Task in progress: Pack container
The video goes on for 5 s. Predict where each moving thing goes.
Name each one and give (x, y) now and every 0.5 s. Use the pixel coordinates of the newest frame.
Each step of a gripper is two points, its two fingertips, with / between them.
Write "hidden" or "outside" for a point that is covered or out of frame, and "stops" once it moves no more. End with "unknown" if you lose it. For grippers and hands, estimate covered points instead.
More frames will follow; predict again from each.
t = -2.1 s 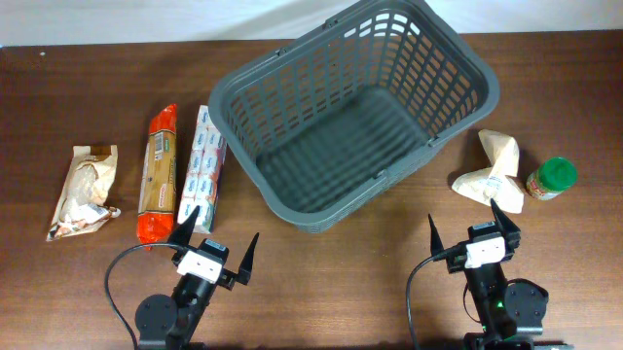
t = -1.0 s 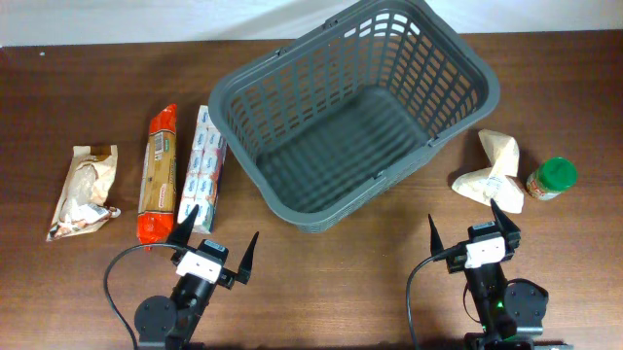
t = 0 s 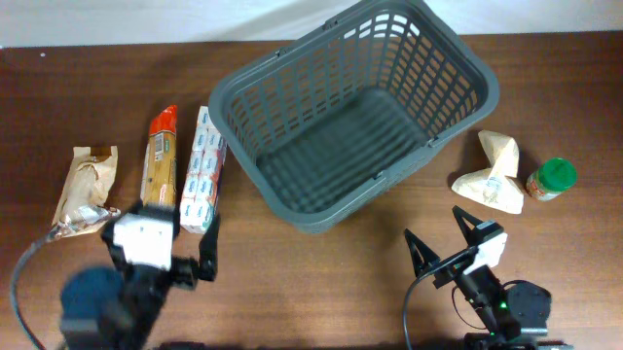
grey plastic basket: (353, 114) (353, 114) (353, 114) (353, 114) (353, 114) (352, 113) (352, 111) (357, 103) (364, 96) (370, 93) (362, 93)
robot's left gripper: (150, 204)/(213, 217) (109, 109)/(187, 132) (155, 163)/(210, 183) (262, 249)/(262, 249) (342, 262)/(342, 262) (337, 241)/(337, 241) (333, 232)/(333, 232) (327, 220)/(327, 220) (291, 179)/(291, 179) (274, 203)/(274, 203) (201, 196)/(201, 196)
robot's right gripper: (412, 230)/(453, 209) (463, 223)/(523, 203) (465, 172)/(519, 153) (456, 102)/(456, 102) (459, 89)/(459, 89) (464, 101)/(464, 101) (459, 104)/(459, 104) (458, 114)/(458, 114) (459, 129)/(459, 129) (460, 98)/(460, 98) (526, 58)/(526, 58)

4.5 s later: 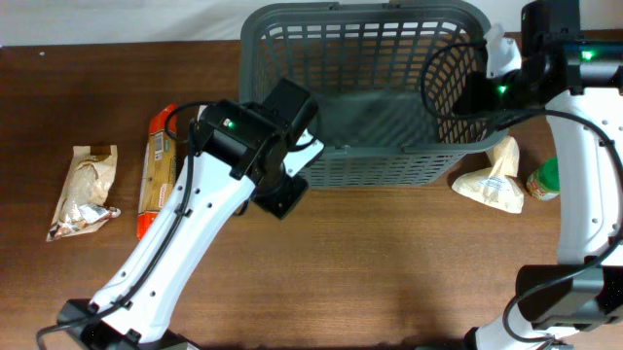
grey plastic basket: (371, 93) (362, 93) (354, 93) (347, 92) stops
tissue multipack: hidden hidden hidden (202, 169) (202, 169) (202, 169) (202, 167) (193, 131) (171, 47) (303, 85) (335, 106)
robot's left gripper: (276, 200)/(276, 200) (209, 197)/(209, 197) (135, 187)/(136, 187) (105, 188)/(152, 184) (152, 180)/(190, 179) (172, 166)/(202, 168) (201, 175)/(219, 180) (194, 129)/(200, 130) (180, 6)/(188, 12) (331, 83)/(331, 91) (331, 71)/(340, 118)
robot's right gripper: (459, 103)/(459, 103) (519, 59)/(519, 59) (512, 79)/(512, 79) (479, 83)/(479, 83) (560, 94)/(572, 106) (548, 86)/(582, 120) stops

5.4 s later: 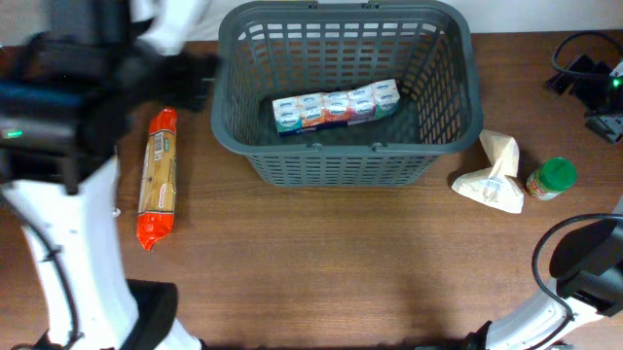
orange spaghetti packet: (158, 176) (158, 176) (160, 175) (146, 132) (162, 58) (272, 115) (338, 149) stops
robot's left gripper: (142, 26)/(211, 59) (127, 147)/(172, 143) (154, 175)/(182, 172) (157, 157)/(160, 157) outside (351, 113)/(351, 116) (304, 49)/(328, 96) outside/(61, 110) (54, 201)/(95, 180) (76, 214)/(115, 198) (91, 210)/(91, 210)

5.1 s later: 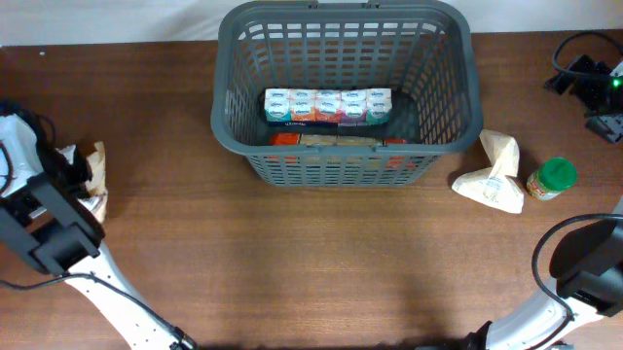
tan crinkled pouch: (80, 188) (92, 35) (399, 58) (389, 97) (380, 135) stops
green-lidded jar: (551, 179) (551, 179) (551, 179) (551, 179) (551, 179) (551, 179) (551, 179) (551, 179) (551, 179) (548, 183) (525, 120)
robot's left gripper: (97, 203)/(97, 203) (106, 44)/(106, 44) (361, 46)/(361, 46) (370, 81)/(379, 130) (71, 27)/(145, 32) (56, 98)/(116, 87) stops
robot's right gripper: (548, 86)/(582, 121) (548, 86)/(582, 121) (548, 86)/(582, 121) (548, 86)/(582, 121) (548, 86)/(582, 121) (556, 88)/(592, 122) (535, 157)/(573, 185) (537, 165)/(573, 194) (539, 166)/(573, 196) (537, 175)/(557, 194) (551, 109)/(576, 128)

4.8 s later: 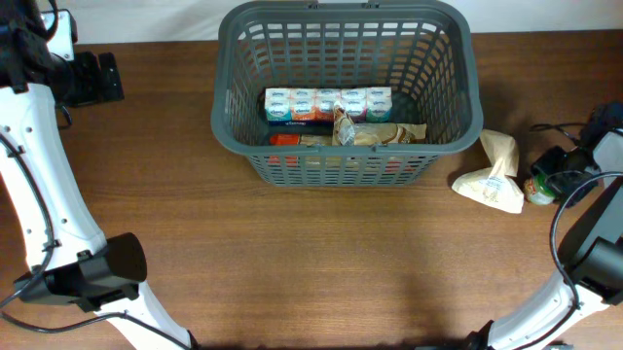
green-lidded jar: (546, 185) (493, 23) (430, 69) (367, 115) stops
cream plastic bag: (493, 174) (493, 174) (493, 174) (493, 174) (495, 173) (497, 173) (517, 140) (399, 21) (282, 106) (289, 124) (290, 128)
robot's right gripper: (531, 176)/(551, 196) (451, 23)/(488, 24) (359, 93)/(386, 90) (401, 44)/(458, 38) (551, 95)/(596, 118) (487, 161)/(518, 179) (524, 125)/(525, 126) outside (277, 103)/(277, 102) (277, 126)/(305, 96) (393, 49)/(467, 11)

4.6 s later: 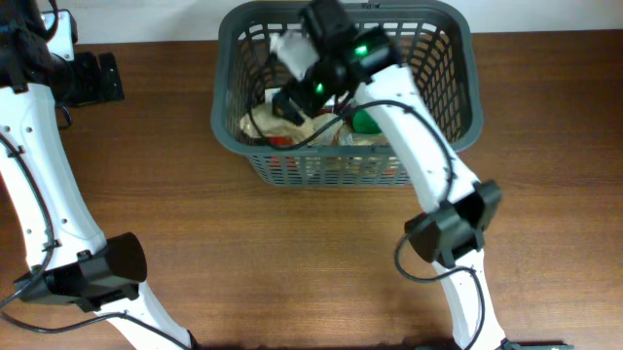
robot's left gripper: (58, 99)/(118, 87) (58, 99)/(118, 87) (58, 99)/(118, 87) (58, 99)/(118, 87) (59, 98)/(118, 87) (59, 99)/(118, 87) (59, 99)/(118, 87) (59, 99)/(118, 87) (62, 100)/(122, 89) (70, 98)/(145, 95) (119, 180)/(183, 176)
robot's right gripper: (278, 103)/(310, 71) (423, 58)/(504, 24) (580, 124)/outside outside outside (504, 205)/(551, 231) (500, 217)/(542, 244) stops

